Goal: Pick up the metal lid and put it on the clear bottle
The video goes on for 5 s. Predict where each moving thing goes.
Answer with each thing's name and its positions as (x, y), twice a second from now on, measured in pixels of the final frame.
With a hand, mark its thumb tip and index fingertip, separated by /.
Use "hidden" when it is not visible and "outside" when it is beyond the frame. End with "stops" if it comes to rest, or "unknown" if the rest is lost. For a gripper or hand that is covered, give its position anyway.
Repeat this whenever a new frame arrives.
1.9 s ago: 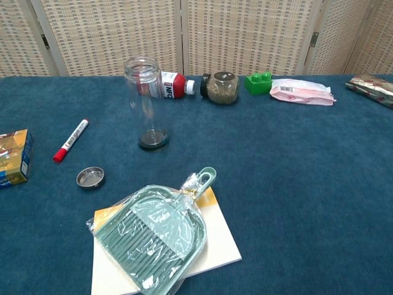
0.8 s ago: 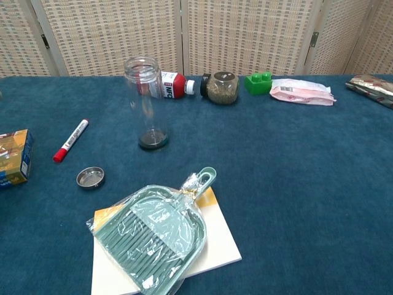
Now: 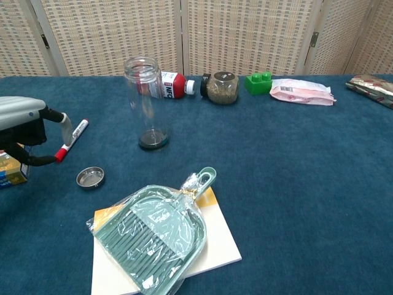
round metal strainer lid: (91, 178) (91, 178) (91, 178) (91, 178) (91, 178) (91, 178) (91, 160) (84, 89) (106, 40) (137, 48) (140, 57)
robot hand: (56, 159)/(68, 145) (78, 170)/(85, 159) (83, 177)/(89, 168) (86, 179)/(88, 172) (87, 176)/(85, 173) (89, 176)/(87, 173) (90, 155)/(88, 153) (83, 80)/(80, 77) (105, 27)/(103, 24) (137, 36)/(135, 34) (141, 46)/(139, 44)

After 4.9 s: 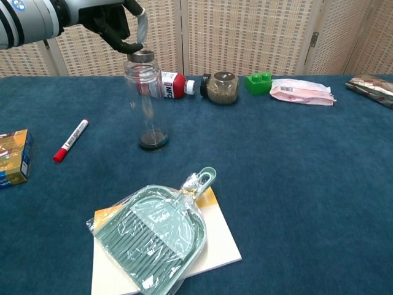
round metal strainer lid: (141, 57) (139, 59) (140, 65) (141, 69) (141, 69) (141, 69) (141, 69) (142, 69) stops
robot hand: (142, 45)/(141, 44) (136, 49)/(134, 47) (133, 52)/(134, 49) (129, 47)/(136, 45) (127, 40)/(137, 47) (125, 38)/(137, 55) (124, 45)/(137, 61) (128, 50)/(141, 65) (133, 55)/(145, 68) (136, 59)/(147, 70) (135, 59)/(147, 70)

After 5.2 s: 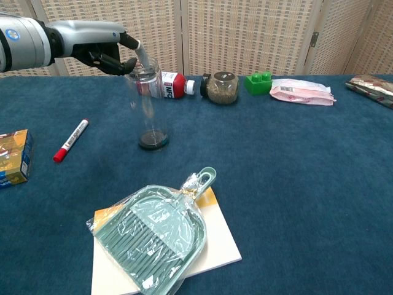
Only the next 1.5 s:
robot hand: (134, 58)/(147, 69) (132, 63)/(144, 70) (122, 50)/(137, 60) (89, 28)/(109, 31)

